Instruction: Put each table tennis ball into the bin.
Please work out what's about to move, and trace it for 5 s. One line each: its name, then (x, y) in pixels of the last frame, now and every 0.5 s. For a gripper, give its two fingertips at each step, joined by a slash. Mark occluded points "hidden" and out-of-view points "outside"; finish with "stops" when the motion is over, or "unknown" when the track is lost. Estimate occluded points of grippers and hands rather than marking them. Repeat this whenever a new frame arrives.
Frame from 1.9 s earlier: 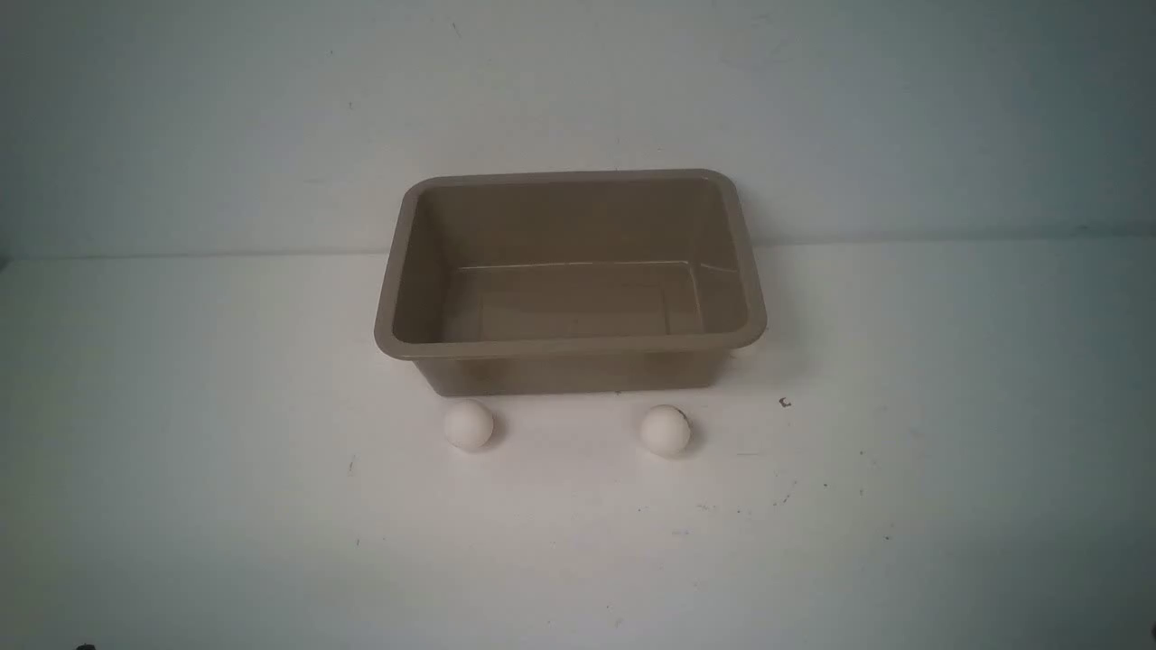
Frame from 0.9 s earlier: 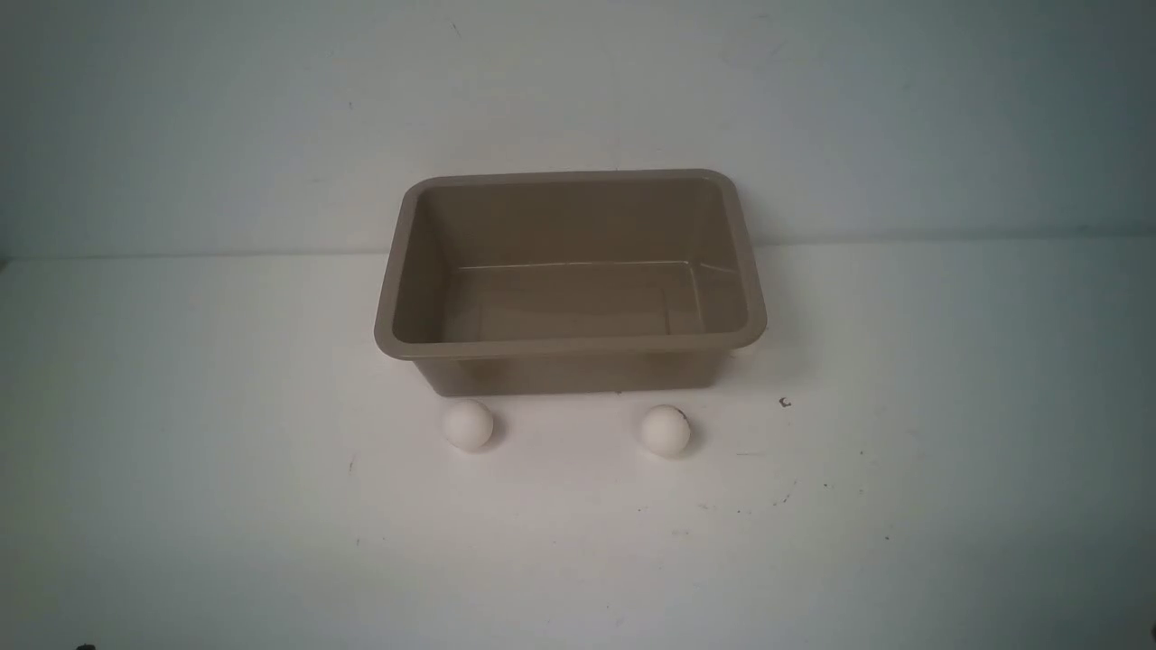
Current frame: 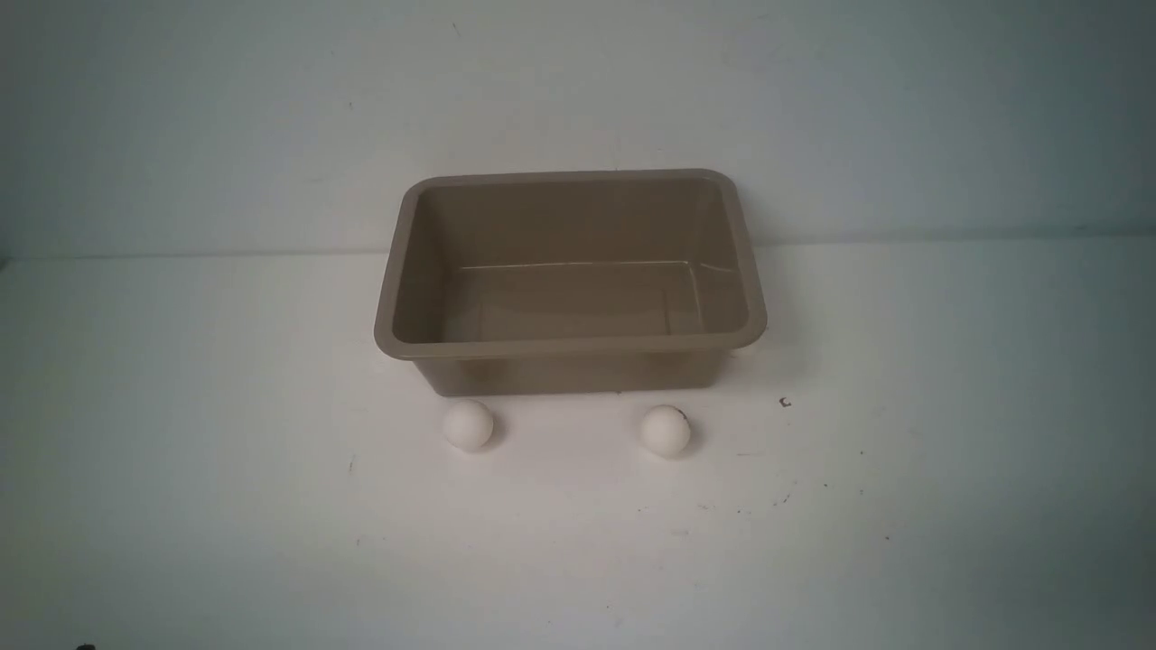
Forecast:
robot's left gripper: outside outside outside outside/(82, 635) outside/(41, 564) outside/(38, 557) outside/(81, 561) (43, 507)/(136, 533) (148, 378)/(228, 412) (182, 357)/(258, 398) (183, 357)/(258, 399)
robot's right gripper: outside outside outside outside outside outside outside (1016, 550)/(1088, 480) (935, 366)/(994, 316) (751, 434)/(802, 385) (701, 466)/(754, 423)

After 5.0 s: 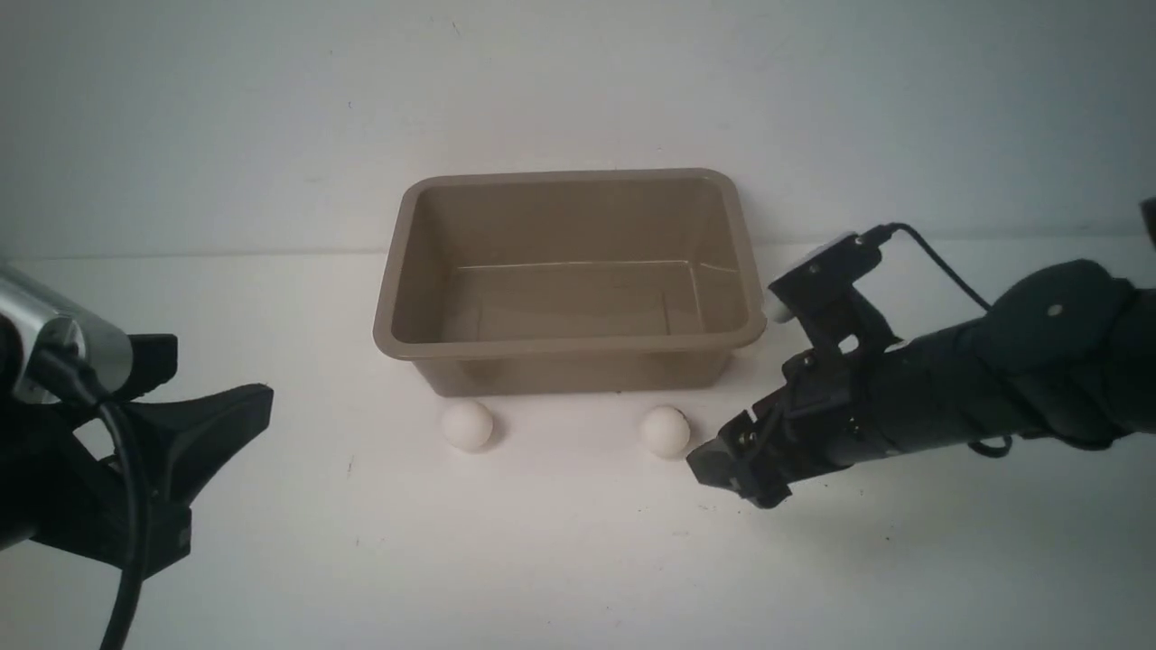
white table tennis ball: (665, 432) (665, 432) hidden hidden hidden hidden hidden hidden (612, 211) (636, 288) (633, 338)
robot's left gripper: (183, 357)/(258, 399) (182, 356)/(258, 399) (182, 355)/(258, 400) (183, 355)/(258, 399) (183, 355)/(258, 399) (183, 355)/(258, 399) (183, 355)/(258, 399) (183, 355)/(258, 399) (192, 366)/(266, 412) (222, 396)/(290, 442) (259, 412)/(321, 444)
robot's right gripper: (701, 466)/(754, 423) (642, 465)/(692, 425) (644, 439)/(696, 400) (641, 437)/(693, 402) (641, 452)/(690, 420) (636, 440)/(678, 416) (638, 439)/(668, 421) (602, 421)/(628, 397) (603, 224)/(635, 196) (645, 257)/(675, 234) (642, 244)/(696, 202)

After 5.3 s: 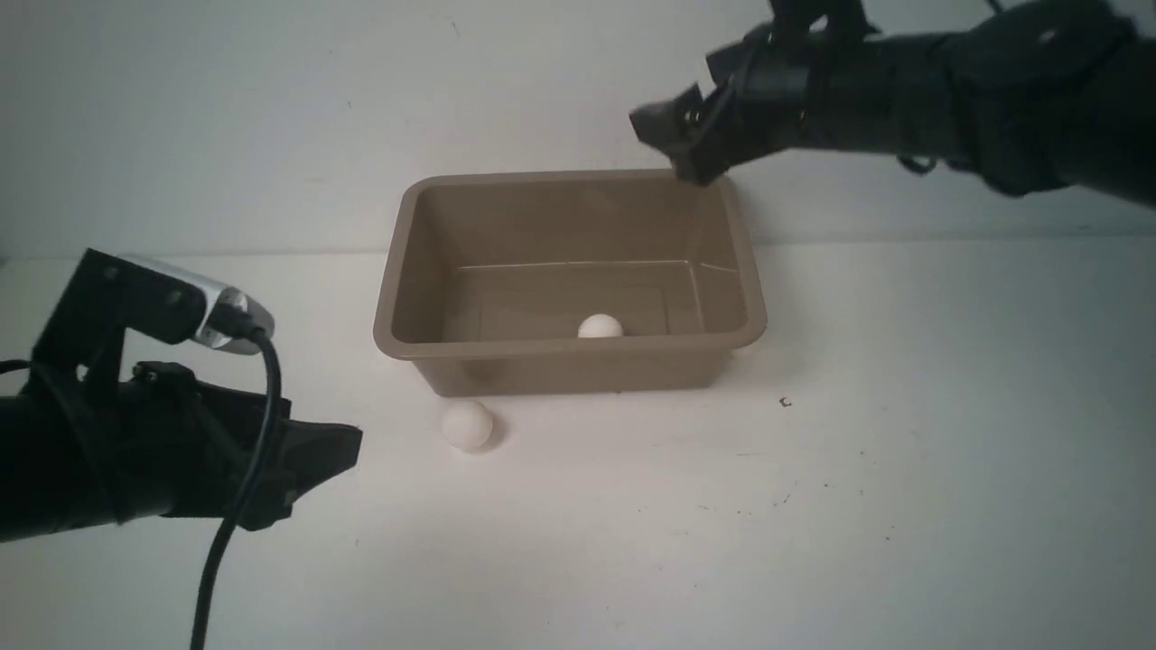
white table tennis ball: (600, 336) (536, 320) (488, 308) (472, 312) (465, 326) (463, 328) (470, 322) (470, 318) hidden hidden hidden
white table tennis ball: (468, 426) (468, 426) (468, 426) (468, 426) (479, 425) (506, 416) (521, 408) (534, 412) (565, 417) (602, 420) (643, 419)
robot's left gripper: (290, 418)/(347, 443) (372, 416)/(425, 432) (400, 434)/(452, 459) (419, 397)/(469, 418) (467, 419)/(513, 442) (481, 433)/(502, 443) (518, 438)/(518, 438) (515, 430)/(547, 446) (533, 407)/(575, 429) (525, 405)/(571, 426) (596, 419)/(631, 436)
robot's right gripper: (644, 123)/(706, 75) (635, 43)/outside (629, 56)/(693, 2) (629, 56)/(693, 2) (630, 55)/(694, 1) (629, 56)/(693, 2) (628, 58)/(691, 3) (627, 59)/(690, 5) (619, 84)/(677, 28) (655, 187)/(705, 128) (730, 266)/(784, 213)

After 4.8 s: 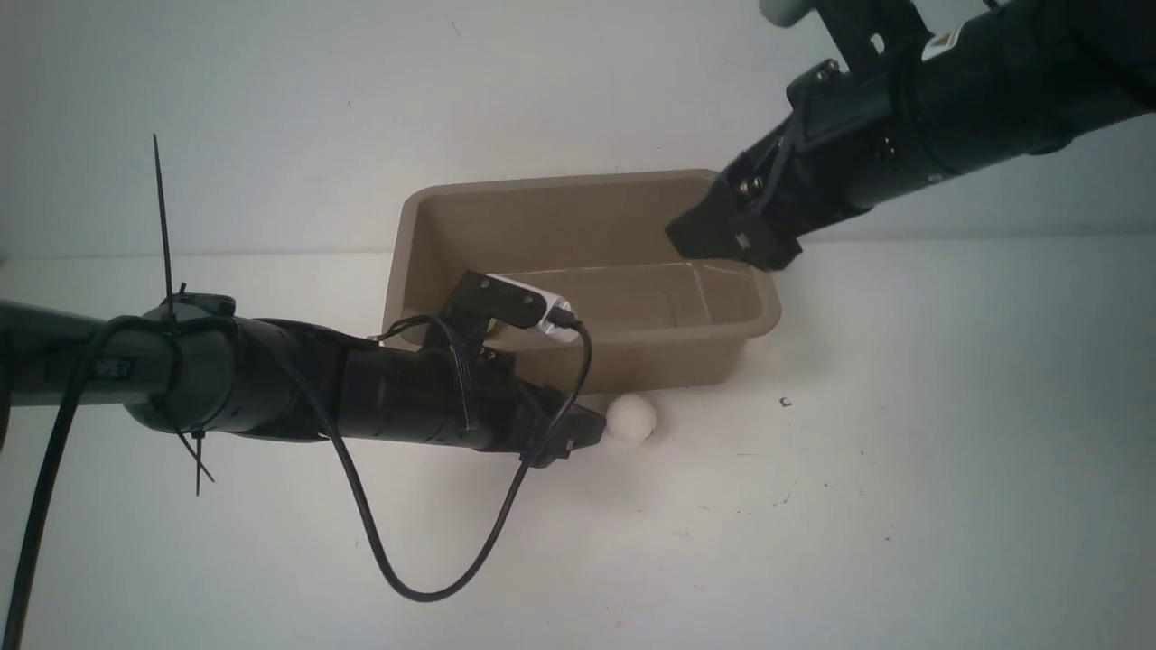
white table tennis ball: hidden hidden (471, 334) hidden (475, 321) (475, 321) (472, 320) (466, 318) (460, 315) stops
white table tennis ball: (630, 419) (663, 419) (681, 415) (681, 412) (679, 411) (679, 410) (679, 410) hidden hidden hidden hidden
brown plastic bin: (582, 282) (578, 285) (576, 285) (576, 285) (576, 285) (576, 285) (573, 285) (564, 283) (556, 282) stops
robot's left gripper: (562, 412)/(600, 430) (599, 422)/(633, 439) (646, 478)/(677, 498) (663, 316)/(700, 348) (530, 128)/(589, 172) (507, 111)/(576, 160) (507, 112)/(576, 161) (507, 112)/(576, 161) (507, 112)/(576, 161) (515, 115)/(583, 165) (516, 115)/(584, 165)
robot's right gripper: (676, 227)/(728, 175) (743, 289)/(797, 237) (775, 377)/(828, 327) (773, 368)/(829, 322) (729, 417)/(785, 388) (673, 429)/(724, 407) (655, 426)/(707, 409) (653, 414)/(706, 398) (636, 411)/(691, 393) (650, 414)/(709, 395) (616, 429)/(676, 415)

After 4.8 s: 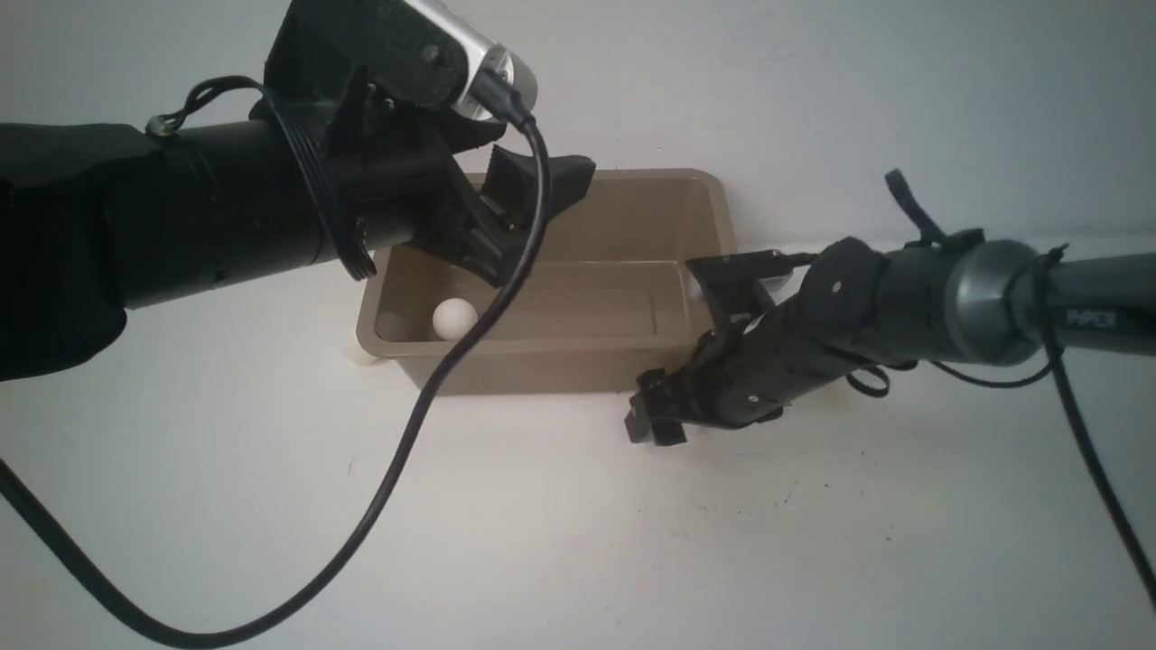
white table tennis ball: hidden hidden (690, 343) (683, 292) (651, 279) (603, 313) (555, 347) hidden hidden hidden (509, 352)
robot's right gripper: (633, 433)/(693, 419) (630, 433)/(667, 426) (663, 433)/(698, 414) (675, 284)/(715, 261) (640, 293)/(673, 266) (630, 213)/(686, 172) (860, 176)/(925, 141) (839, 324)/(890, 291) (824, 353)/(866, 324) (816, 386)/(856, 359) (819, 330)/(851, 310)

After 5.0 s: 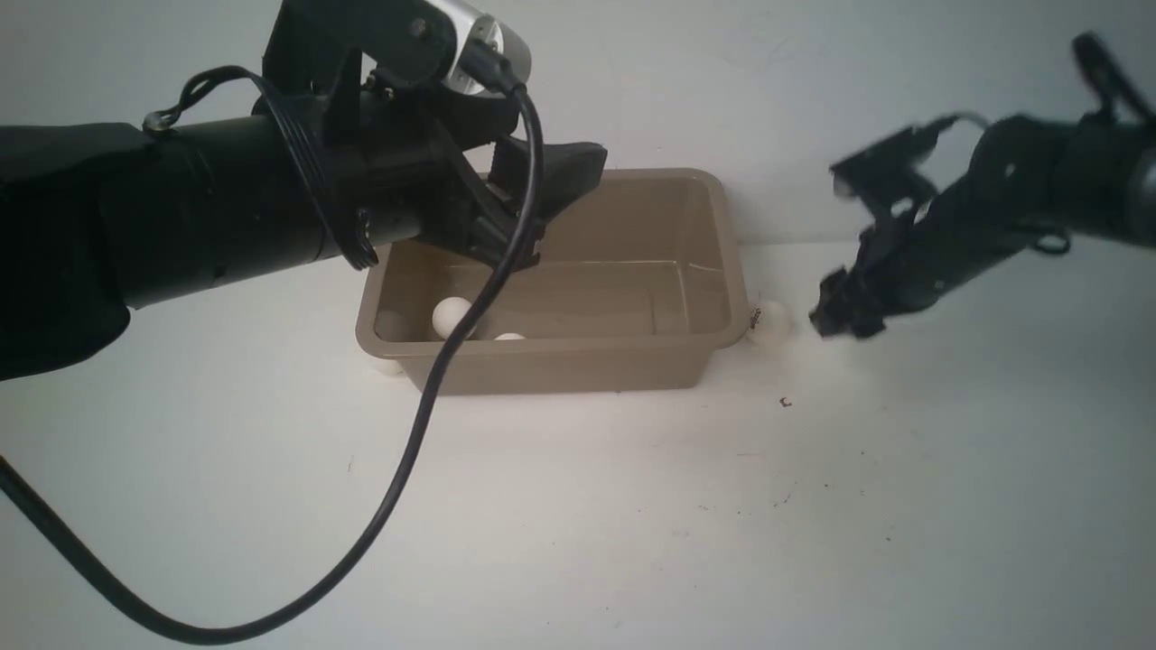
white table tennis ball: (509, 352) (533, 352) (524, 352) (508, 352) stops
white table tennis ball: hidden (674, 209) (638, 267) hidden (562, 352) (573, 351) (584, 351) (596, 350) (601, 350) (591, 355) (589, 356)
white table tennis ball: (388, 354) (388, 354) (388, 354) (388, 354) (388, 354) (388, 354) (388, 354) (388, 354) (388, 354) (378, 352) (331, 351)
robot's right gripper: (819, 330)/(851, 310) (655, 226)/(686, 202) (615, 275)/(647, 250) (786, 133)/(835, 100) (804, 314)/(831, 280) (756, 339)/(785, 303) (764, 322)/(795, 291) (764, 313)/(778, 297) (749, 308)/(784, 274) (741, 288)/(778, 257) (802, 183)/(842, 160)

